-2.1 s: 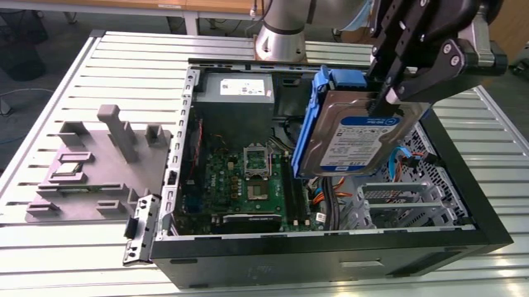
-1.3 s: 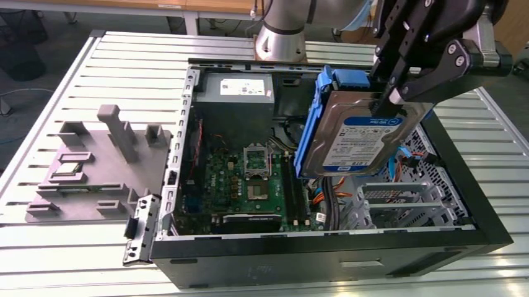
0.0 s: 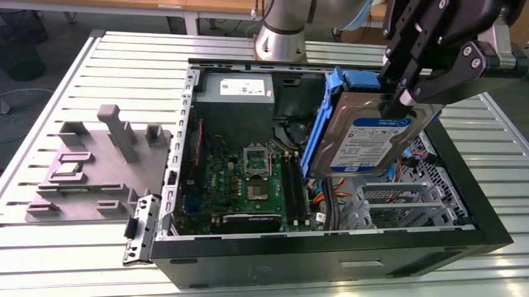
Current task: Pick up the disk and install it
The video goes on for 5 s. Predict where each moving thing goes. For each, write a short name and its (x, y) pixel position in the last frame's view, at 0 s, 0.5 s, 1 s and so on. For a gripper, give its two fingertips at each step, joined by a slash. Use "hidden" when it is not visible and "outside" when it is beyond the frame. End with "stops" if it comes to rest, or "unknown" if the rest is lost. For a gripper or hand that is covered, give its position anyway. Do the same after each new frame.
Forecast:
hard disk in blue caddy: (372, 126) (375, 126) (377, 126) (379, 126) (381, 126) (382, 126) (385, 127) (394, 130) (403, 133) (411, 136) (420, 139)
gripper: (380, 94)/(388, 113) (383, 94)/(392, 113) (386, 94)/(395, 113) (388, 94)/(397, 113) (389, 94)/(398, 113) (391, 94)/(399, 114) (394, 95)/(403, 114) (403, 95)/(413, 114) (413, 99)/(423, 118) (424, 103)/(435, 123) (437, 108)/(449, 128)

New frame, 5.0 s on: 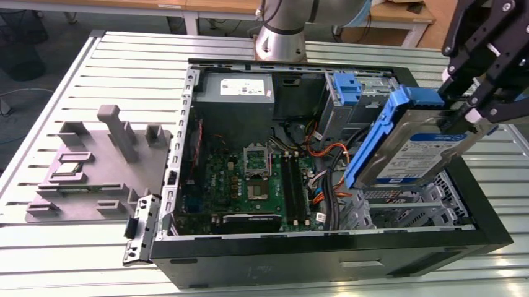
hard disk in blue caddy: (420, 139) (425, 143) (430, 147) (435, 152) (438, 155) (437, 156) stops
gripper: (437, 108)/(449, 128) (450, 113)/(462, 133) (456, 116)/(468, 136) (459, 123)/(471, 143) (459, 125)/(471, 145) (457, 127)/(469, 146) stops

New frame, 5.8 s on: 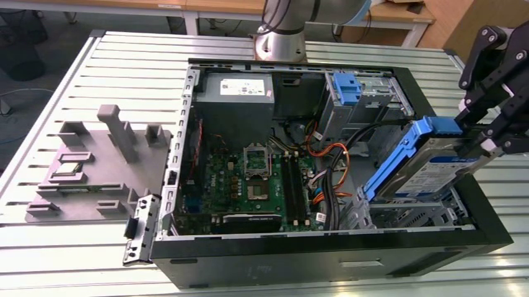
hard disk in blue caddy: (434, 160) (431, 164) (428, 168) (425, 171) (422, 175) (420, 176) (418, 178) (416, 181) (413, 184) (410, 188) (407, 192)
gripper: (454, 133)/(465, 152) (450, 138)/(460, 157) (445, 143)/(455, 162) (441, 148)/(451, 167) (436, 153)/(446, 171) (436, 154)/(445, 172) (433, 157)/(442, 175) (429, 161)/(438, 180) (425, 166)/(434, 184) (422, 169)/(431, 187) (422, 169)/(431, 187)

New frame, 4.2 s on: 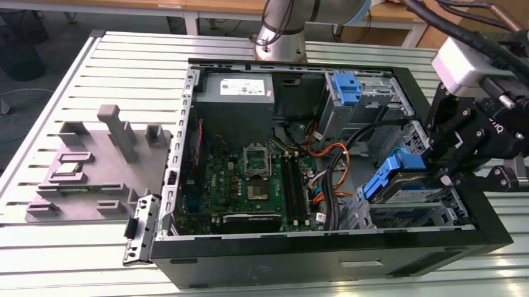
hard disk in blue caddy: (412, 186) (409, 189) (405, 194) (394, 205) (390, 209) stops
gripper: (424, 167)/(432, 185) (422, 169)/(431, 187) (422, 169)/(431, 188) (421, 167)/(432, 190) (416, 165)/(426, 187) (414, 165)/(425, 187) (415, 166)/(425, 188) (415, 165)/(426, 187) (415, 162)/(425, 184) (411, 156)/(421, 177) (412, 154)/(422, 175)

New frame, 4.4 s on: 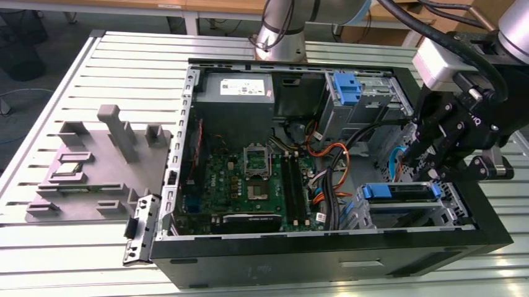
gripper: (412, 157)/(422, 178) (411, 154)/(421, 175) (416, 154)/(426, 175) (417, 154)/(427, 175) (417, 156)/(426, 177) (417, 156)/(427, 177) (418, 159)/(425, 175) (420, 163)/(423, 171) stops

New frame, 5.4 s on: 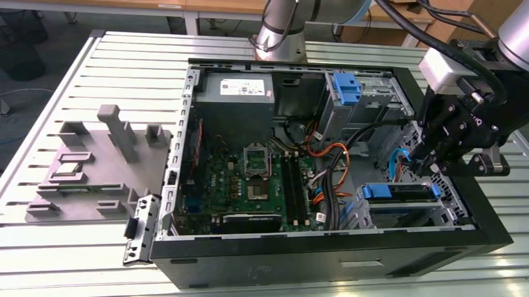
gripper: (419, 160)/(425, 173) (417, 162)/(425, 178) (417, 163)/(424, 180) (417, 163)/(424, 180) (419, 168)/(422, 175) (419, 170)/(421, 174) (418, 170)/(420, 174) (416, 172)/(418, 175) (417, 174)/(419, 178) stops

